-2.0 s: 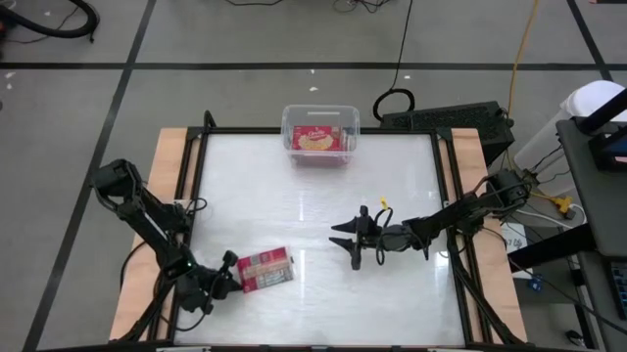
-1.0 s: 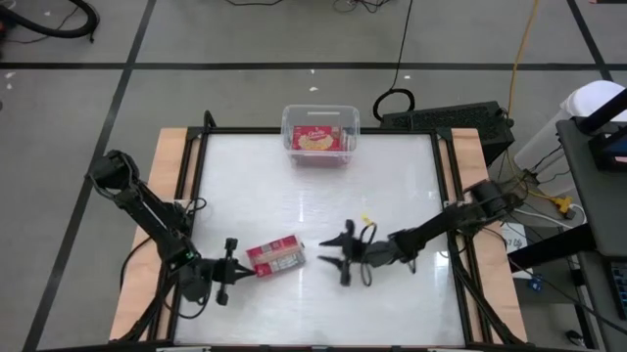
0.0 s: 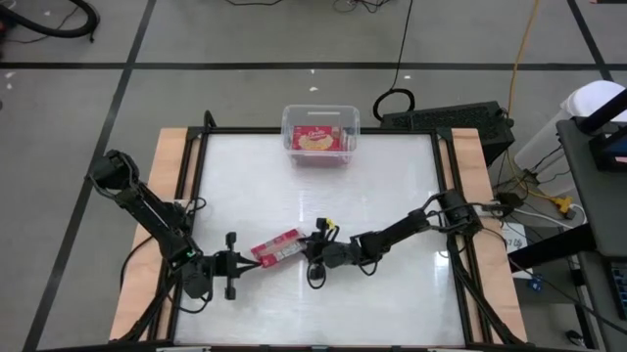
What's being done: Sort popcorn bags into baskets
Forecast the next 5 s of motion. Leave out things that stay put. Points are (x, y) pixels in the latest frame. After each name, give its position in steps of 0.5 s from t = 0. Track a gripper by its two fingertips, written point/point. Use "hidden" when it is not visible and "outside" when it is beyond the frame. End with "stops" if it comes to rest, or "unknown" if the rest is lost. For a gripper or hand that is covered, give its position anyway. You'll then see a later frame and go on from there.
red popcorn bag: (279, 248) (284, 240) (295, 216) (304, 195) (296, 198) (287, 201) (283, 203) (285, 203) (283, 214) (277, 233) (279, 232)
robot's left gripper: (261, 265)/(261, 265) (258, 240)/(260, 247) (260, 223)/(264, 233) (271, 210)/(275, 219) (294, 195)/(296, 207) (292, 200)/(292, 213) (294, 213)/(293, 214) (283, 216)/(282, 217) (267, 225)/(268, 226) (260, 239)/(260, 241) (262, 236)/(262, 237)
robot's right gripper: (296, 247)/(297, 240) (300, 237)/(300, 235) (317, 217)/(317, 216) (333, 191)/(333, 191) (327, 194)/(328, 193) (310, 204)/(310, 204) (303, 206)/(303, 205) (325, 206)/(327, 200) (321, 205)/(323, 196) (285, 222)/(286, 213) (290, 227)/(290, 216)

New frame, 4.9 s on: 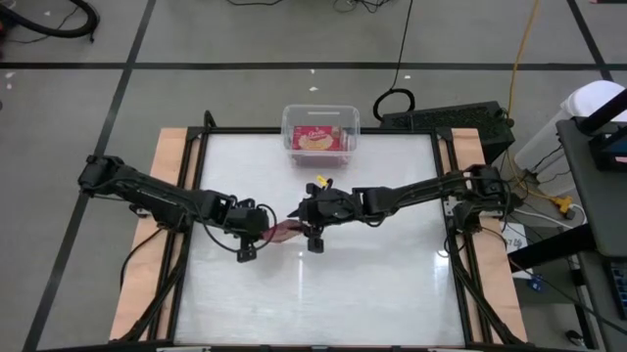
red popcorn bag: (278, 232) (281, 233) (287, 234) (292, 233) (300, 229) (310, 205) (316, 157) (314, 119) (317, 116) (319, 126) (317, 130)
robot's left gripper: (262, 236)/(262, 238) (264, 232)/(264, 233) (266, 231)/(266, 232) (271, 226)/(271, 232) (273, 207)/(276, 220) (277, 203)/(279, 216) (275, 208)/(277, 220) (275, 209)/(277, 222) stops
robot's right gripper: (288, 227)/(289, 216) (297, 228)/(297, 225) (303, 234)/(303, 227) (306, 233)/(306, 233) (318, 232)/(318, 232) (329, 204)/(329, 204) (340, 155)/(340, 155) (335, 114)/(335, 114) (336, 112)/(336, 112) (336, 121)/(336, 121) (333, 128)/(334, 125)

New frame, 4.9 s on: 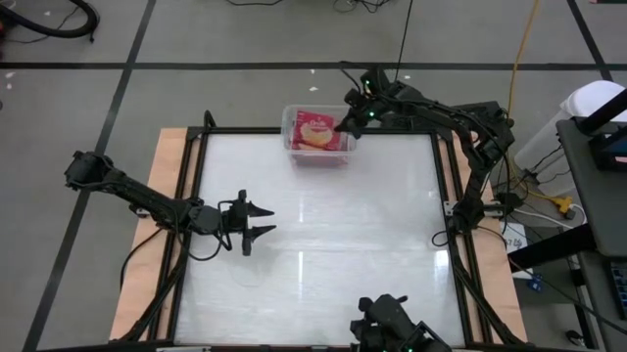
robot's left gripper: (275, 214)/(277, 227) (275, 214)/(277, 227) (275, 215)/(277, 227) (276, 209)/(278, 222) (276, 206)/(278, 218) (276, 207)/(278, 219) (276, 207)/(278, 220) (278, 217)/(278, 218) (275, 210)/(275, 211) (263, 211)/(263, 211) (257, 212)/(257, 212)
robot's right gripper: (334, 130)/(335, 128) (329, 132)/(332, 125) (334, 123)/(338, 116) (324, 128)/(327, 123) (324, 135)/(324, 135) (322, 140)/(322, 139) (321, 177)/(321, 177) (343, 214)/(343, 213) (361, 225)/(361, 224) (376, 222)/(376, 221) (378, 210)/(378, 210)

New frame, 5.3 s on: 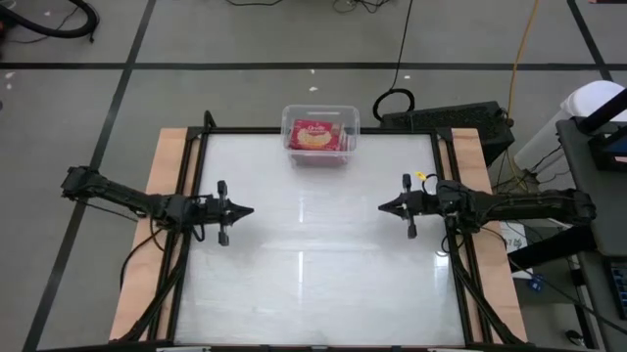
robot's right gripper: (379, 208)/(379, 208) (383, 212)/(383, 212) (385, 212)/(385, 212) (386, 216)/(386, 216) (394, 212)/(394, 212) stops

